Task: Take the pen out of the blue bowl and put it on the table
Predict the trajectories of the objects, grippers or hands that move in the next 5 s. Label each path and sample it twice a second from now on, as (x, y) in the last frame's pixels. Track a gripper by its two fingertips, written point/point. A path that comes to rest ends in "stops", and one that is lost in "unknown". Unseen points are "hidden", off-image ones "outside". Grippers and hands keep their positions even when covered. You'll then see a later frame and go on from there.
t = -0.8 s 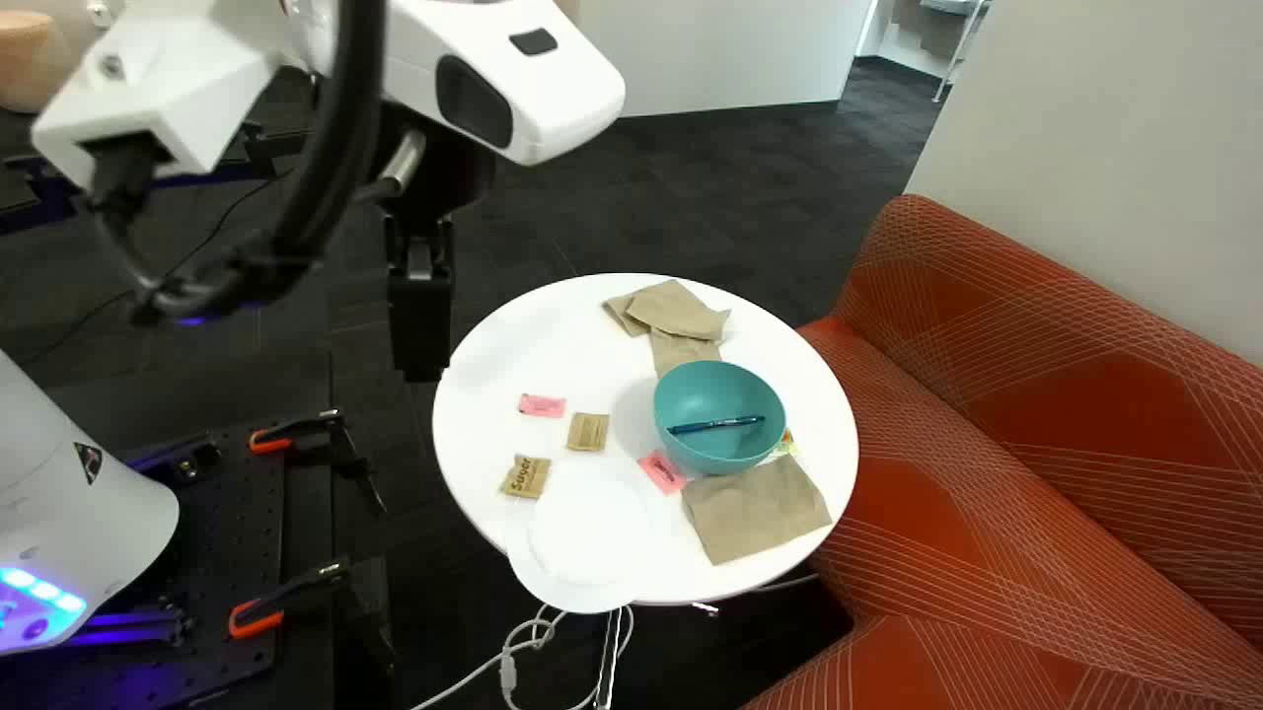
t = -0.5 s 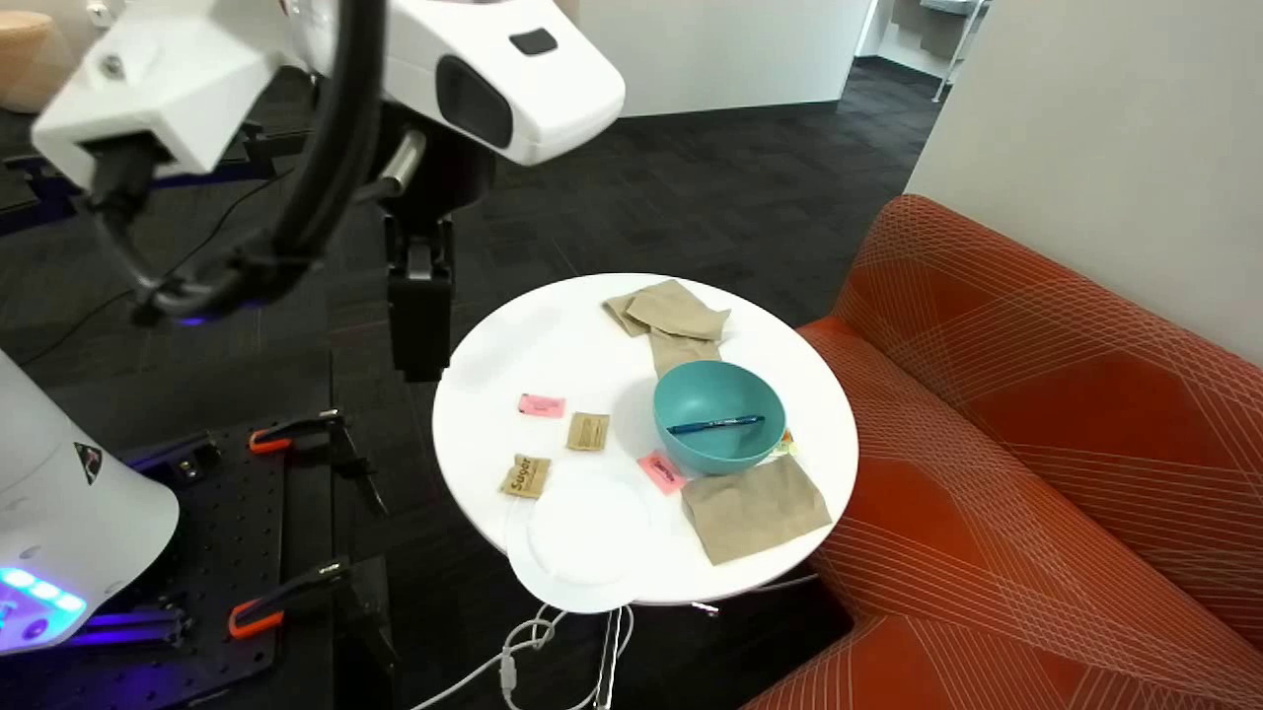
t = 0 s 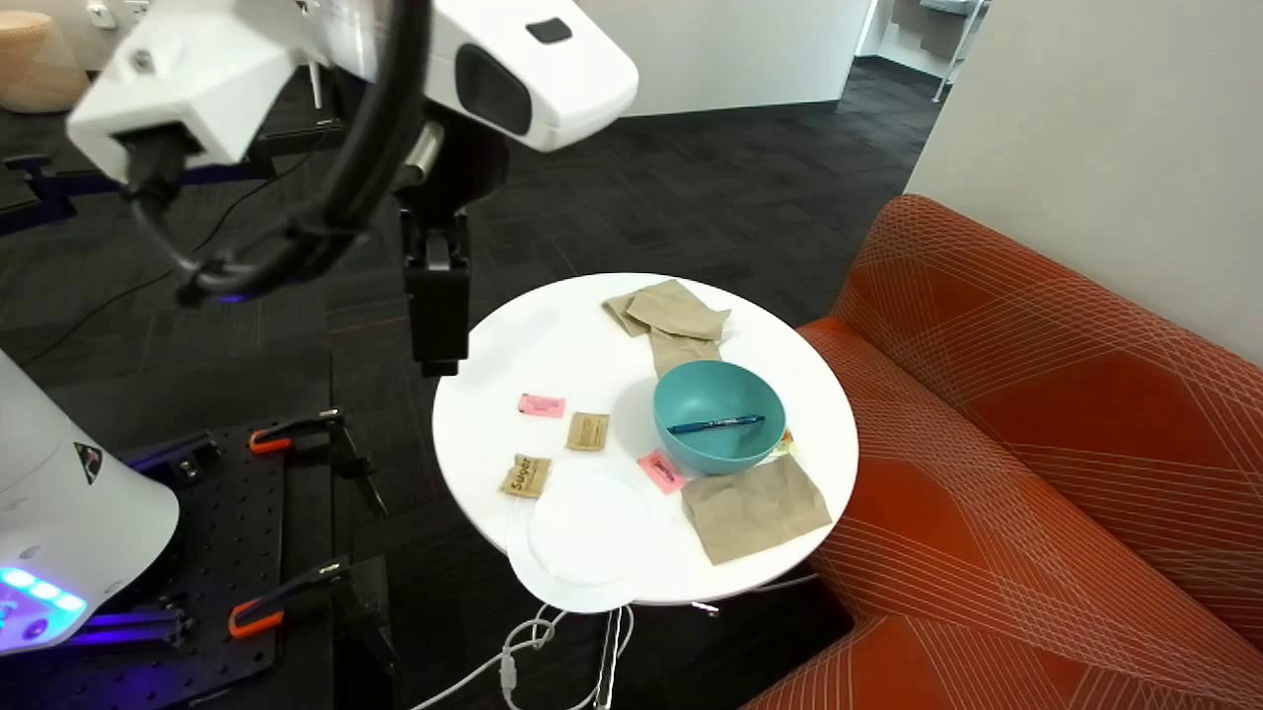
blue pen: (716, 424) (716, 424) (716, 424) (716, 424) (716, 424) (716, 424) (716, 424) (715, 422) (713, 419) (739, 379) (738, 315)
gripper: (446, 370)/(438, 276) (584, 340)/(557, 265) (705, 340)/(675, 281) (743, 354)/(716, 302) (736, 379)/(712, 330) (722, 413)/(701, 365) (728, 433)/(708, 385) (733, 438)/(722, 405) (732, 427)/(730, 420) (761, 400)/(759, 394) (779, 313)/(776, 307)

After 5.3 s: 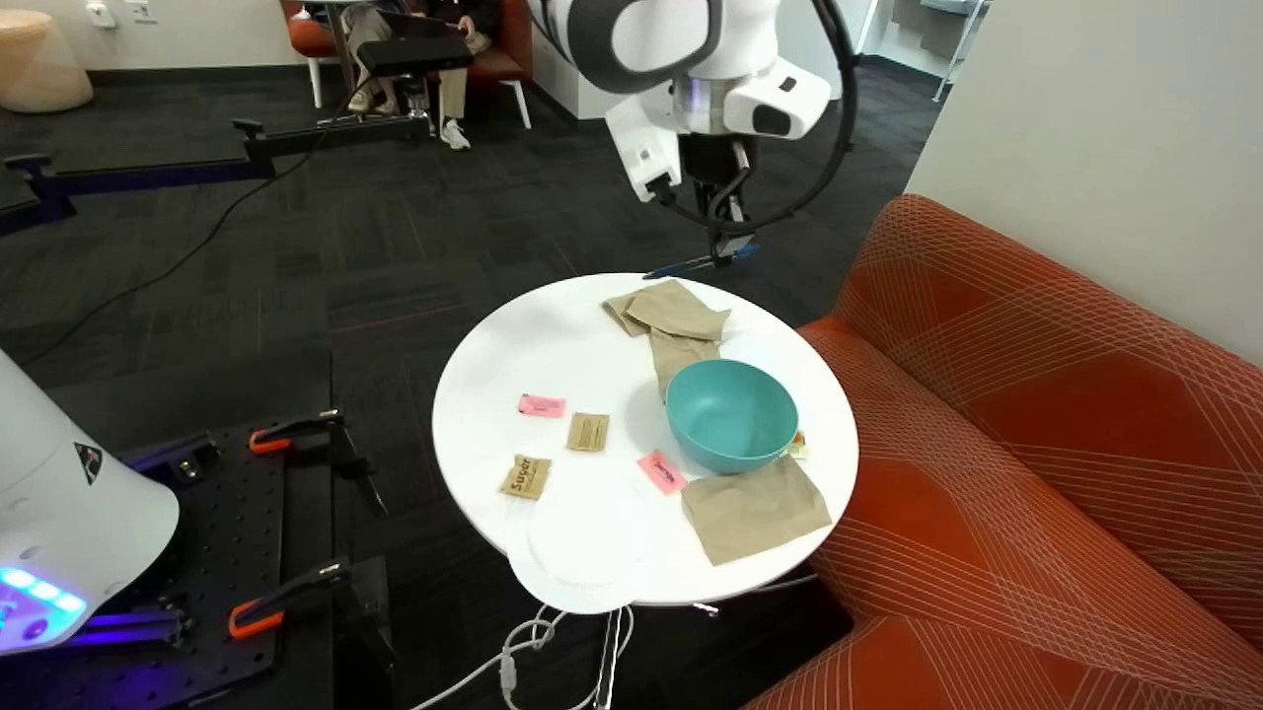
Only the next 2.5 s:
blue pen: (703, 262) (595, 281) (529, 307) (527, 341) (532, 357) (533, 359)
gripper: (724, 264)/(721, 259) (600, 266)/(597, 261) (546, 307)/(543, 302) (548, 344)/(544, 339) (572, 349)/(559, 331) (582, 328)/(552, 292)

